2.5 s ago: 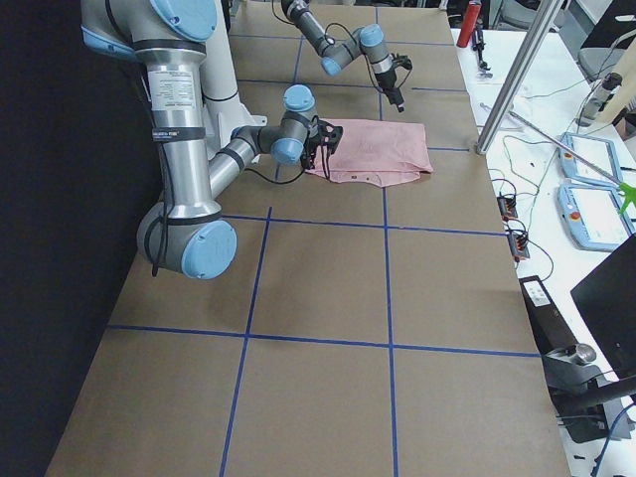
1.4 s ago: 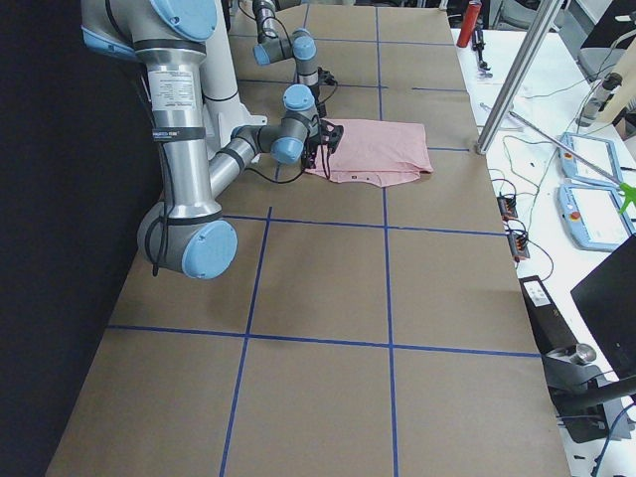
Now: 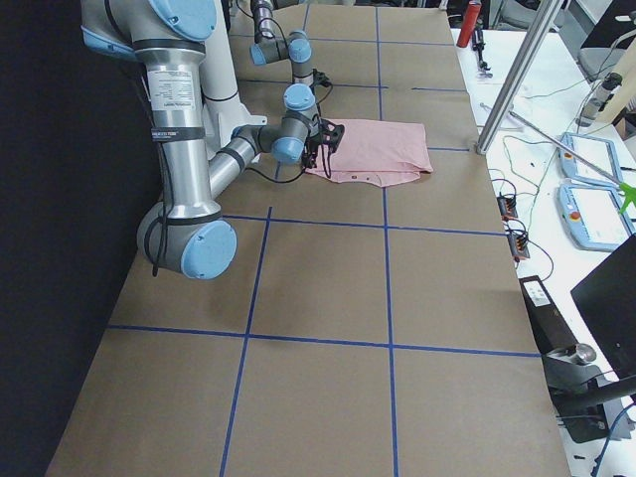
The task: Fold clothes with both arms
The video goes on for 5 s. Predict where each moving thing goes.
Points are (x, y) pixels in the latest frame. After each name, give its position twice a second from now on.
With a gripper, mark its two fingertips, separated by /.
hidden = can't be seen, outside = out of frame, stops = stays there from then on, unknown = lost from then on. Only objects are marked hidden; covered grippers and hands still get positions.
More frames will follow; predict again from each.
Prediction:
robot's right gripper: (325, 145)/(315, 166) (325, 146)/(316, 168) (326, 147)/(316, 168) (325, 146)/(316, 167) (317, 152)/(307, 172) (311, 160)/(299, 176) (311, 154)/(299, 169) (315, 158)/(303, 173) stops

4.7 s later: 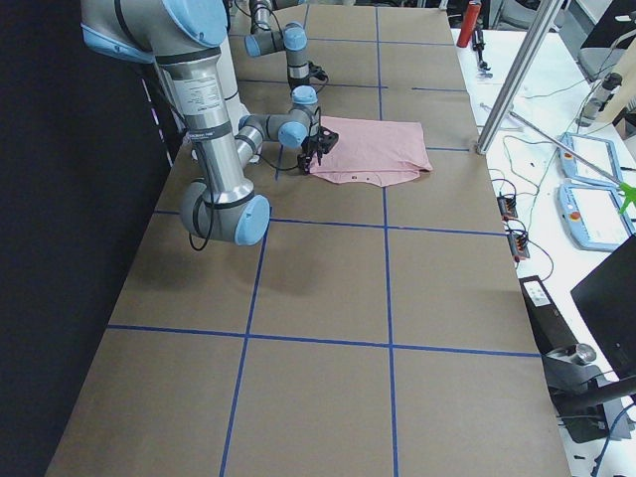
pink shirt: (367, 150) (367, 150) (366, 149) (366, 149) (360, 146) (351, 142) (353, 142) (360, 143) (368, 145) (378, 147) (385, 148)
robot's left gripper: (303, 120)/(304, 120) (303, 120)/(303, 120) (303, 120)/(303, 120) (303, 120)/(303, 120) (292, 116)/(293, 117) (284, 107)/(284, 107) (304, 101)/(304, 101) (331, 101)/(331, 102) (340, 105)/(340, 105) (374, 99)/(375, 99) (392, 92)/(401, 95)
robot's right gripper: (319, 158)/(308, 173) (318, 162)/(309, 173) (315, 167)/(314, 168) (316, 162)/(315, 164) (313, 154)/(312, 155) (298, 145)/(297, 147) (310, 142)/(309, 144) (339, 141)/(338, 142) (355, 148)/(354, 149) (397, 146)/(396, 148) (426, 142)/(419, 154)

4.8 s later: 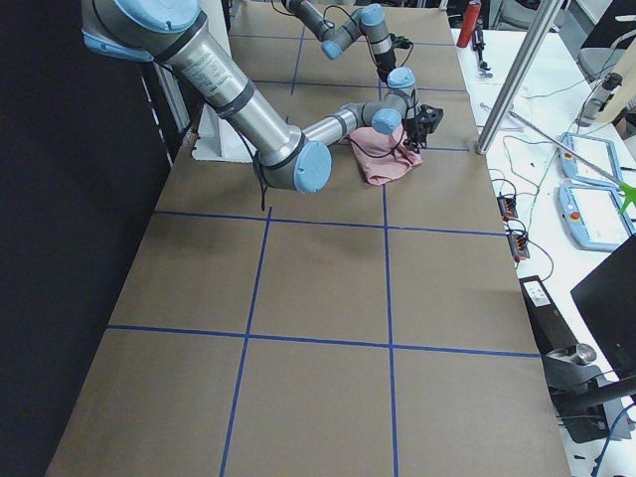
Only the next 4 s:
robot's left gripper: (392, 95)/(397, 97) (388, 90)/(400, 94) (398, 67)/(409, 71) (404, 23)/(409, 29) outside outside outside stops
robot's right gripper: (422, 144)/(417, 152) (430, 138)/(419, 156) (441, 147)/(435, 167) (453, 194)/(455, 217) (417, 272)/(423, 305) (355, 296)/(358, 334) (346, 289)/(349, 325) (346, 294)/(345, 329) (345, 297)/(344, 333)

